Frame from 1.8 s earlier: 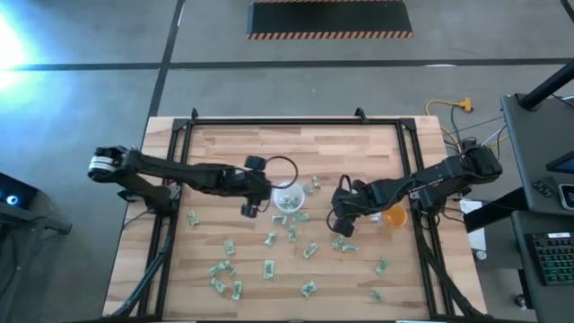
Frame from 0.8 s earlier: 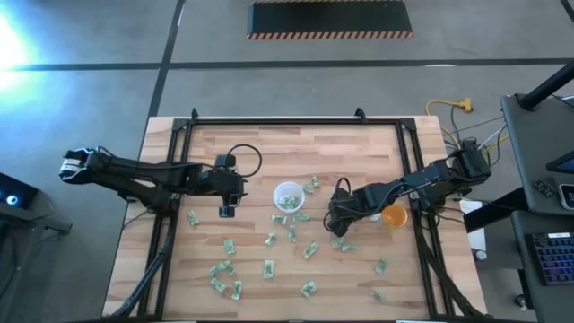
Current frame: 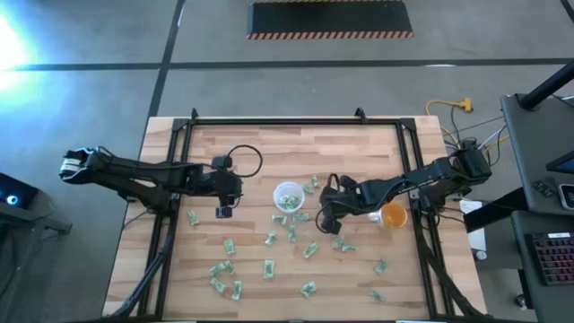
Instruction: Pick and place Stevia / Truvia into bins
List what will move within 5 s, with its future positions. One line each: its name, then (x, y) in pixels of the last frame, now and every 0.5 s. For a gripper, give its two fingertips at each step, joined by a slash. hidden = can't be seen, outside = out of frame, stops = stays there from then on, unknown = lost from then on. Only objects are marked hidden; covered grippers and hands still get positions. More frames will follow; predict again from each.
robot's left gripper: (242, 184)/(242, 193) (222, 191)/(224, 200) (216, 199)/(219, 207) (215, 199)/(218, 207) (201, 202)/(203, 210) (196, 207)/(200, 215) (189, 215)/(191, 223) (195, 216)/(196, 224) (217, 207)/(218, 216) (212, 207)/(211, 216) (208, 209)/(207, 218)
robot's right gripper: (326, 204)/(326, 204) (303, 195)/(303, 195) (297, 191)/(297, 191) (294, 196)/(294, 194) (293, 198)/(293, 191) (294, 201)/(293, 194) stops

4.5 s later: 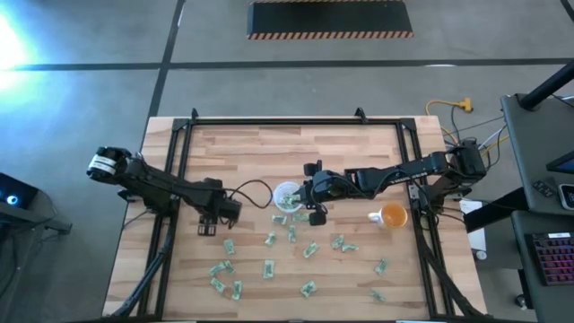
robot's left gripper: (212, 207)/(211, 216) (208, 209)/(207, 218) (215, 207)/(214, 216) (216, 211)/(216, 214) (224, 203)/(224, 203) (268, 196)/(268, 196) (281, 197)/(281, 197) (289, 195)/(289, 195) (285, 185)/(283, 196) (260, 191)/(259, 203) (246, 204)/(244, 216)
robot's right gripper: (294, 200)/(294, 195) (294, 200)/(294, 196) (294, 200)/(294, 195) (294, 200)/(294, 195) (294, 199)/(294, 195) (307, 186)/(307, 182) (334, 183)/(336, 180) (336, 191)/(337, 189) (326, 194)/(327, 190) (321, 190)/(322, 184) (316, 190)/(318, 181)

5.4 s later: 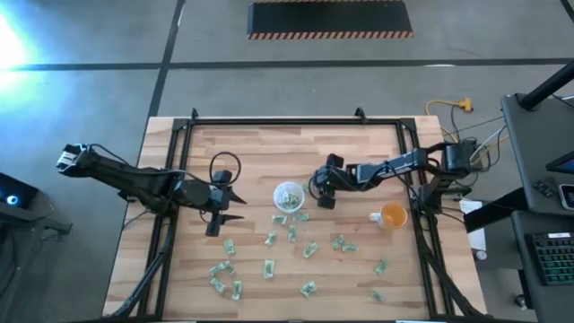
green sweetener packet: hidden hidden hidden (310, 182) (296, 193) (289, 198) stops
robot's left gripper: (246, 204)/(244, 216) (246, 204)/(244, 216) (246, 204)/(244, 216) (246, 204)/(244, 216) (246, 204)/(244, 217) (245, 205)/(243, 217) (237, 215)/(235, 227) (230, 233)/(227, 244) (227, 236)/(224, 247) (234, 239)/(231, 250) (233, 239)/(230, 249)
robot's right gripper: (318, 185)/(319, 178) (318, 185)/(318, 183) (323, 174)/(323, 174) (309, 192)/(309, 192) (299, 197)/(299, 197) (292, 198)/(292, 196) (301, 200)/(301, 193) (305, 204)/(305, 197) stops

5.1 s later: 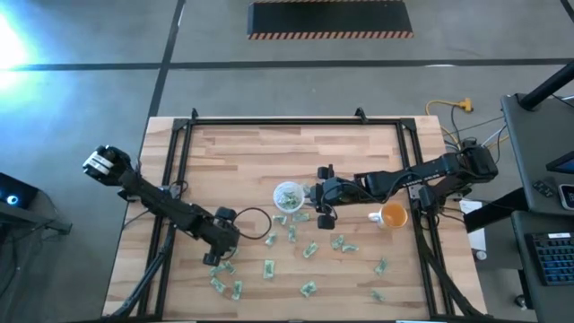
green sweetener packet: (231, 248) (230, 246) (249, 226) (269, 206) (284, 192) (289, 195) stops
robot's left gripper: (233, 239)/(230, 249) (231, 243)/(231, 244) (249, 223)/(249, 224) (268, 201)/(268, 203) (281, 192)/(281, 193) (285, 190)/(285, 193) (283, 187)/(282, 196) (266, 201)/(263, 211) (251, 208)/(248, 220) stops
robot's right gripper: (305, 203)/(305, 198) (306, 203)/(306, 199) (306, 203)/(306, 199) (312, 204)/(312, 200) (314, 204)/(314, 201) (316, 205)/(316, 202) (315, 204)/(315, 201) (314, 201)/(315, 193) (311, 196)/(313, 187) stops

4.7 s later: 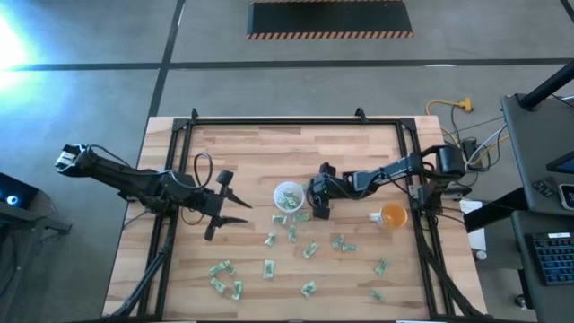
green sweetener packet: (308, 188) (308, 187) (310, 182) (300, 191) (290, 197) stops
robot's left gripper: (252, 208)/(248, 220) (252, 209)/(248, 220) (252, 209)/(248, 220) (252, 209)/(248, 220) (252, 209)/(248, 220) (252, 209)/(249, 221) (256, 223)/(252, 234) (269, 222)/(267, 232) (271, 214)/(271, 223) stops
robot's right gripper: (310, 195)/(311, 189) (311, 190)/(311, 189) (318, 179)/(318, 179) (301, 197)/(301, 197) (292, 199)/(292, 199) (293, 200)/(294, 196) (314, 197)/(315, 190) (320, 201)/(321, 195) stops

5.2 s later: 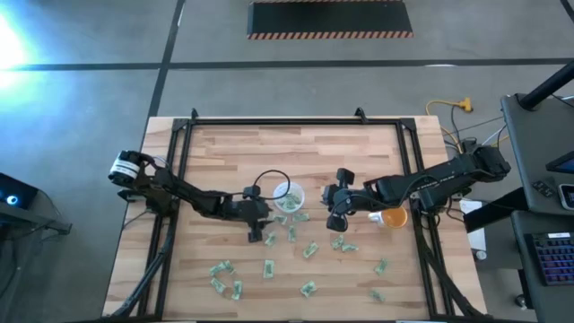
green sweetener packet: (279, 219) (279, 219) (280, 220) (278, 218) (272, 211) (278, 199) (286, 197) stops
robot's left gripper: (272, 211)/(273, 220) (273, 211)/(274, 220) (277, 214)/(277, 223) (276, 219)/(276, 220) (267, 216)/(267, 216) (273, 199)/(273, 199) (282, 193)/(282, 195) (277, 191)/(278, 202) (256, 203)/(254, 217) (246, 213)/(242, 227) (246, 213)/(242, 227)
robot's right gripper: (321, 201)/(322, 197) (322, 201)/(323, 197) (322, 201)/(323, 198) (323, 201)/(323, 198) (324, 202)/(325, 198) (316, 216)/(316, 213) (312, 224)/(312, 221) (307, 223)/(307, 219) (307, 220)/(307, 213) (305, 220)/(305, 213) (306, 218)/(306, 217)

